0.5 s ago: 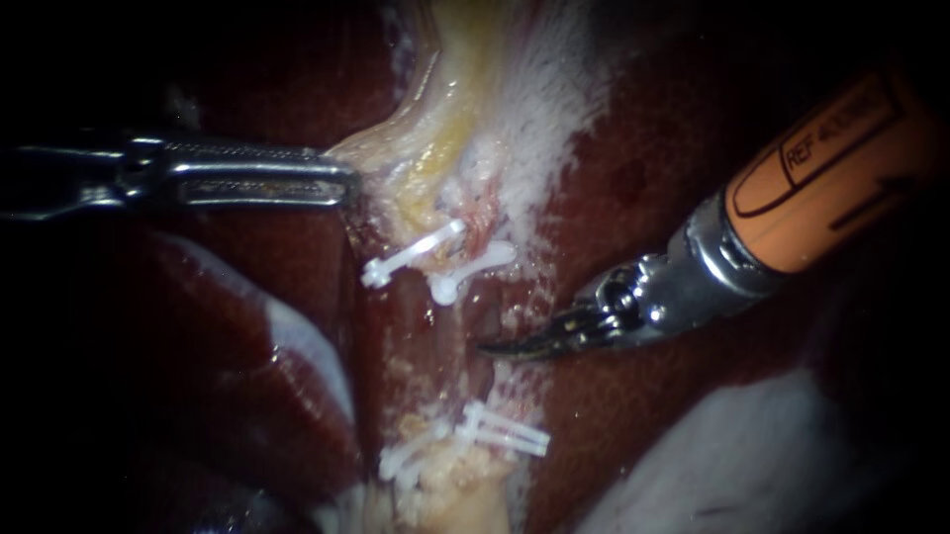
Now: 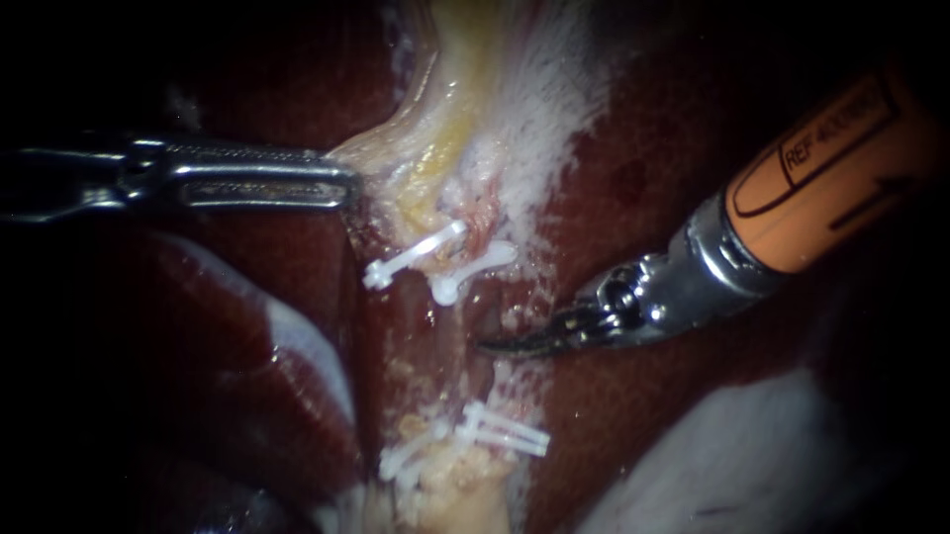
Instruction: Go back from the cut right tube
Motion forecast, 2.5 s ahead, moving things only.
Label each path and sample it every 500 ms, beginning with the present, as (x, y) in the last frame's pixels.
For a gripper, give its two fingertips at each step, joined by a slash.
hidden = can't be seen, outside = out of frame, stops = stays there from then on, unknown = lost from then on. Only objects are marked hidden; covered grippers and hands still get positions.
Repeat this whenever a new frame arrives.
right gripper: (475, 344)/(482, 353) (469, 360)/(463, 366) (521, 340)/(502, 387) (554, 328)/(566, 400) (587, 280)/(607, 358) (588, 270)/(607, 350)

